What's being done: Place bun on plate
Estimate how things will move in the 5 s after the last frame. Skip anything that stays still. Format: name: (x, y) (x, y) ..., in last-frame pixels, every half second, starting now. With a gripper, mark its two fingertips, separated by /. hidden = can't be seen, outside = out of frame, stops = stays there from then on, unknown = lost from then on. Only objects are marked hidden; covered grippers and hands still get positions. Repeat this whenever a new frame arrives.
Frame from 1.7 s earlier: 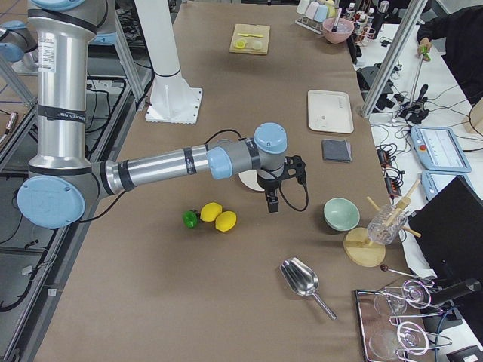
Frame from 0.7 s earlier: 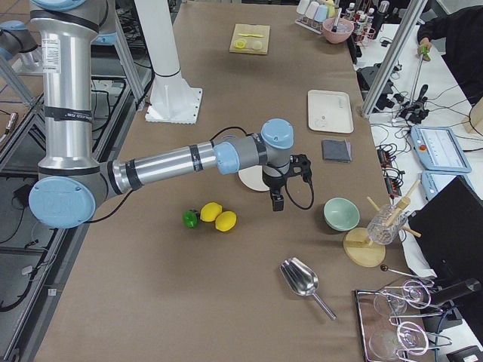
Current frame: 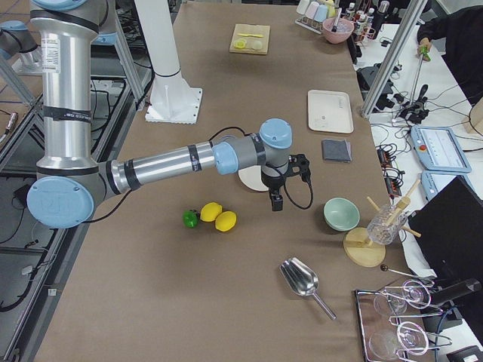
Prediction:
round cream plate: (261, 175) (261, 175) (261, 175) (261, 175) (261, 175) (261, 175) (260, 171) (259, 163) (258, 144) (256, 125) (254, 107)
robot's left gripper: outside/(269, 4) outside/(269, 5) outside/(269, 5) (270, 2)/(269, 9) (269, 8)/(268, 15) (269, 10)/(268, 16) (268, 12)/(267, 18) (265, 18)/(265, 25) (263, 25)/(263, 32) (260, 33)/(261, 41) (258, 38)/(258, 46)
robot's right gripper: (270, 187)/(275, 209) (267, 181)/(273, 203) (262, 178)/(268, 199) (258, 171)/(261, 191) (257, 173)/(260, 191) (260, 179)/(262, 194) (259, 186)/(260, 193) (264, 175)/(264, 177) (266, 142)/(266, 143) (259, 124)/(259, 125) (252, 117)/(252, 118)

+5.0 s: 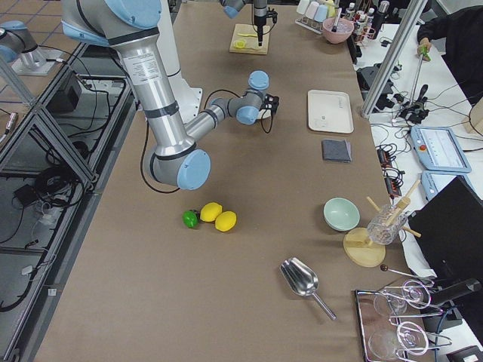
pale bun: (257, 45) (257, 45) (257, 45) (257, 44) (257, 53) (257, 69) (257, 85) (255, 93) (253, 100) (251, 107) (251, 107)
robot's left gripper: (258, 38)/(258, 45) (256, 41)/(256, 48) (256, 44)/(256, 48) (256, 45)/(256, 46) (260, 46)/(260, 47) (259, 63)/(260, 64) (256, 86)/(257, 87) (252, 101)/(253, 103) (249, 105)/(250, 107) (247, 102)/(249, 109) (251, 90)/(254, 98)
robot's right gripper: (253, 118)/(253, 119) (250, 116)/(250, 117) (250, 116)/(249, 117) (253, 106)/(250, 119) (266, 115)/(264, 132) (266, 149)/(267, 167) (258, 174)/(261, 194) (255, 180)/(258, 201) (255, 181)/(258, 201) (257, 180)/(260, 200) (260, 177)/(262, 198)

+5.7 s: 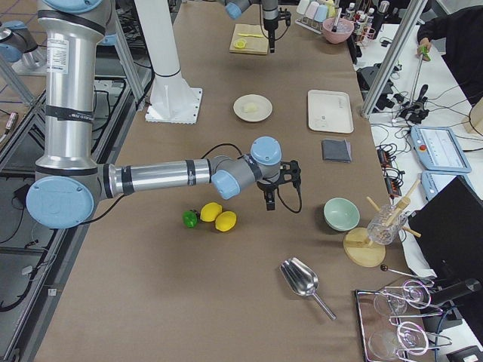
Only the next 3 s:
robot's left gripper: (271, 42)/(271, 52) (277, 13)/(275, 21) outside/(268, 6) stops
robot's right gripper: (267, 184)/(270, 206) (268, 191)/(271, 213) (267, 198)/(271, 221) stops

